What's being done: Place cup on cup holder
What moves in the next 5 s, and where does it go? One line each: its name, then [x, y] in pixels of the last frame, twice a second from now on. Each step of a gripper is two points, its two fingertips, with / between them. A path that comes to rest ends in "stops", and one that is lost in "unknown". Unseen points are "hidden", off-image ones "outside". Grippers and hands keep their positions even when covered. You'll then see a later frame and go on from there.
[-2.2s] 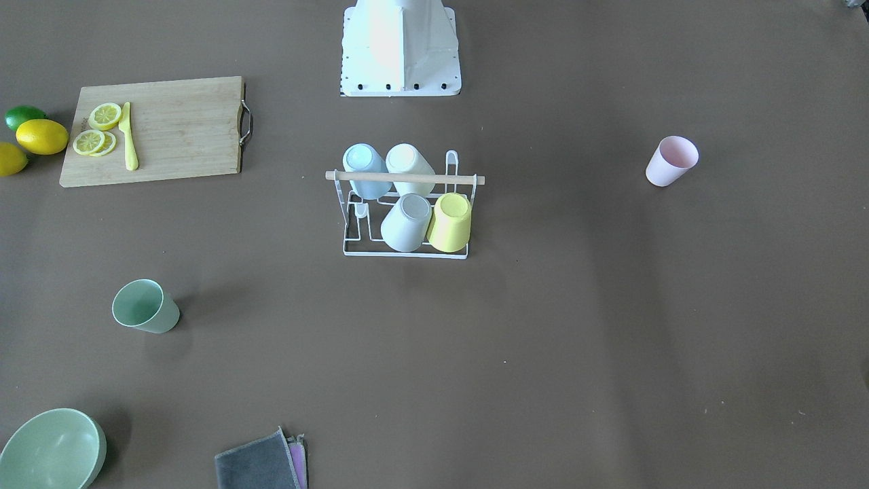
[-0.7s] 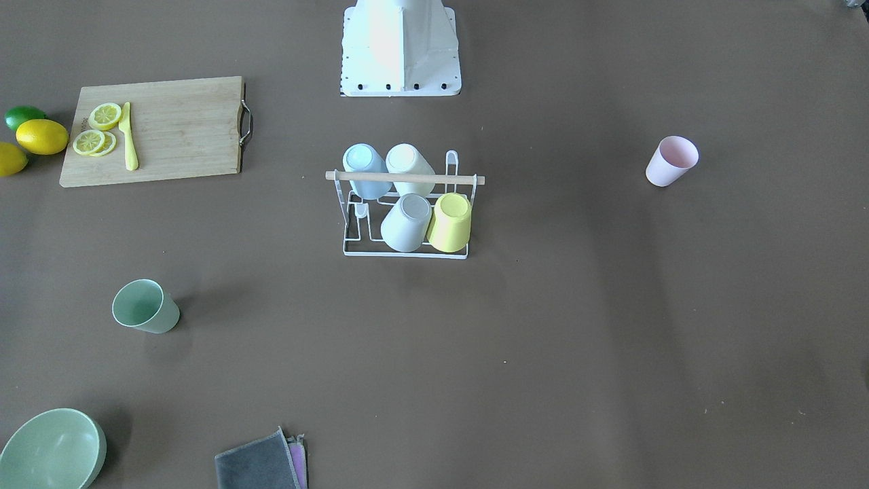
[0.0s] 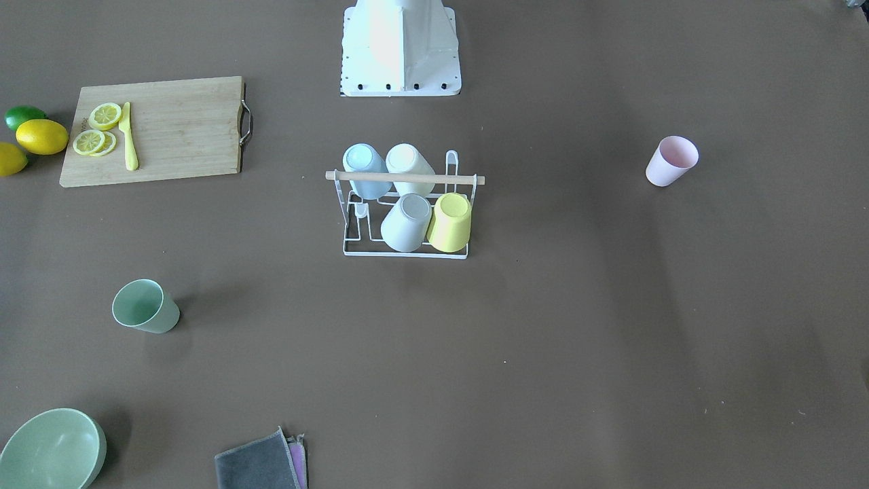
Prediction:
robot's left gripper: outside outside [868, 234]/[817, 238] [768, 232]/[719, 224] [719, 212]/[674, 199] [688, 191]/[646, 176] [703, 179]/[662, 161] [702, 178]/[661, 160] [695, 175]/[657, 158] [699, 170]/[661, 153] [697, 163]/[659, 147]
robot's right gripper: outside outside outside [47, 252]/outside [88, 303]/[22, 324] [133, 348]/[68, 366] [182, 341]/[125, 359] [188, 329]/[131, 349] [180, 333]/[125, 355] [182, 332]/[128, 354] [186, 325]/[132, 345]

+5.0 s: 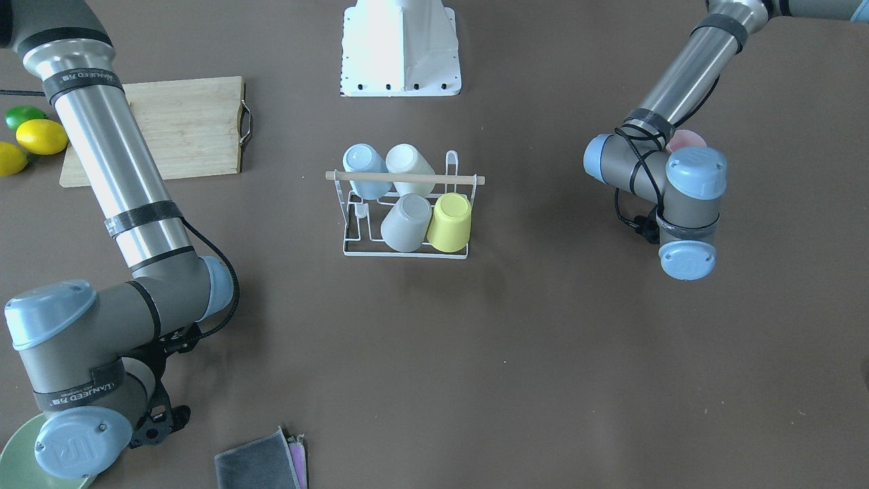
pink cup: [672, 160] [675, 172] [677, 184] [658, 197] [634, 211] [596, 204] [558, 180] [524, 142] [494, 114] [478, 121] [466, 127]
mint green cup: hidden hidden hidden hidden [145, 306] [164, 301] [189, 288] [215, 268] [248, 250] [302, 238] [344, 223]
robot's left gripper: [697, 163]/[659, 147] [697, 158]/[666, 145] [704, 173]/[675, 160] [670, 218]/[639, 204] [649, 218]/[617, 202] [615, 217]/[581, 198] [593, 189]/[558, 166] [566, 163]/[529, 141] [513, 121]/[475, 103] [500, 131]/[461, 119] [483, 131]/[445, 120]
robot's right gripper: [186, 326]/[132, 346] [185, 316]/[132, 336] [184, 307]/[132, 328] [179, 306]/[130, 327] [173, 307]/[133, 324] [192, 312]/[148, 332] [237, 300]/[192, 323] [260, 292]/[216, 320] [275, 236]/[235, 269] [328, 221]/[292, 259] [376, 217]/[347, 255]

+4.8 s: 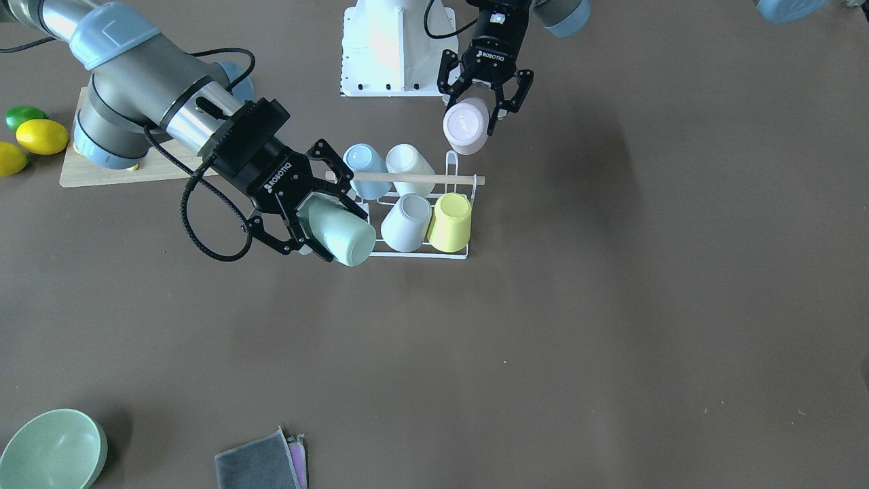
pink cup: [467, 125] [462, 132] [458, 137] [457, 141] [455, 145] [455, 156] [455, 167] stops
mint green cup: [338, 230] [356, 208] [371, 196] [381, 200] [391, 204] [381, 205] [370, 206] [368, 208] [365, 211] [362, 214] [360, 216]
robot's left gripper: [487, 132]/[448, 121] [484, 136]/[446, 126] [477, 144]/[439, 135] [476, 149]/[439, 141] [473, 153]/[437, 145] [481, 152]/[431, 140] [483, 144]/[430, 131] [513, 147]/[455, 131] [571, 205]/[511, 185] [671, 234]/[609, 220] [802, 233]/[747, 236]
robot's right gripper: [366, 221]/[335, 260] [393, 193]/[366, 232] [392, 183]/[370, 220] [417, 185]/[395, 221] [415, 192]/[393, 227] [402, 195]/[380, 230] [390, 193]/[369, 228] [390, 191]/[368, 227] [388, 176]/[359, 226] [369, 172]/[337, 225] [338, 203]/[294, 258]

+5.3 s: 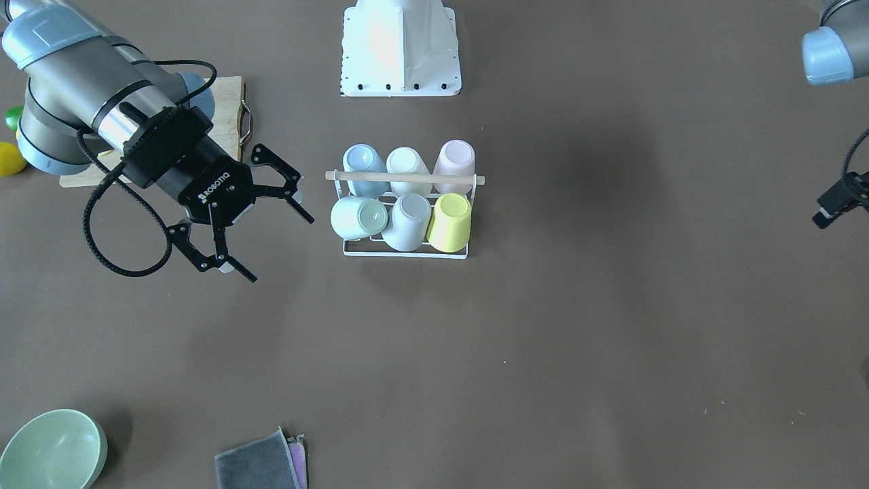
robot's left gripper: [865, 215]/[817, 225] outside outside outside outside outside outside outside outside/[863, 160] stops
robot's right gripper: [313, 227]/[261, 280] [257, 275]/[192, 312] [156, 297]/[85, 311] [36, 266]/outside outside outside outside outside stops

